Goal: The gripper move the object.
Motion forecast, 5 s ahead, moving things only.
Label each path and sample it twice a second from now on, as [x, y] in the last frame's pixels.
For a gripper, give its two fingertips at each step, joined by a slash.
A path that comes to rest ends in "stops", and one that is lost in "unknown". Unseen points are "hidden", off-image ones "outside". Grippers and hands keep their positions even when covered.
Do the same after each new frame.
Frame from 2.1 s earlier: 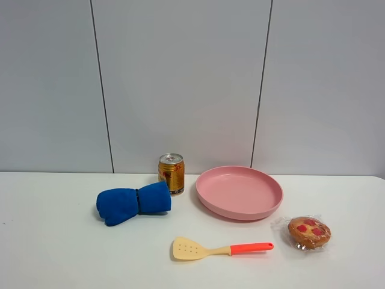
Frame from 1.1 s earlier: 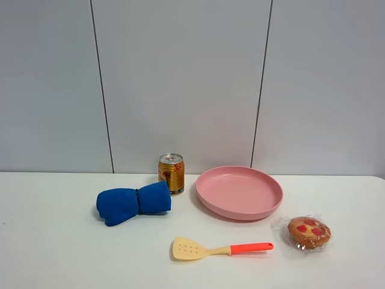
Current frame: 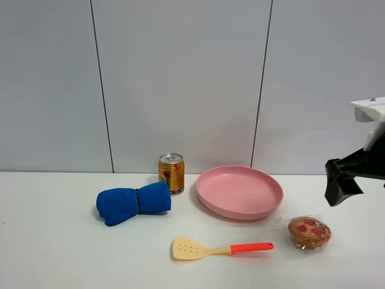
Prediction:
plastic-wrapped pastry with red topping: [309, 232] [309, 232] [309, 233] [310, 234] [314, 216] [257, 121] [153, 78] [106, 108] [108, 136] [117, 150] [123, 158]
black robot gripper: [331, 204]/[384, 197] [303, 220]/[358, 216] [288, 233]/[340, 230] [288, 241]/[332, 237] [297, 225]/[334, 218] [240, 131]/[277, 121] [137, 91]/[170, 78] [93, 118]/[119, 108] [99, 146]/[121, 136] [112, 160]/[131, 149] [118, 169]/[137, 158]

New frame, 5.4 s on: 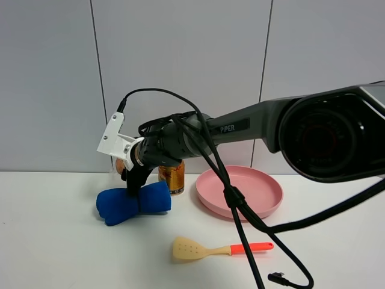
plastic-wrapped pastry with red topping: [128, 166] [126, 169] [128, 175] stops
black robot gripper: [123, 177]/[141, 166] [121, 182]/[140, 169] [120, 182]/[145, 169] [132, 97]/[154, 95] [183, 13]/[212, 11] [254, 60]/[298, 49] [307, 137]/[358, 130] outside outside outside outside

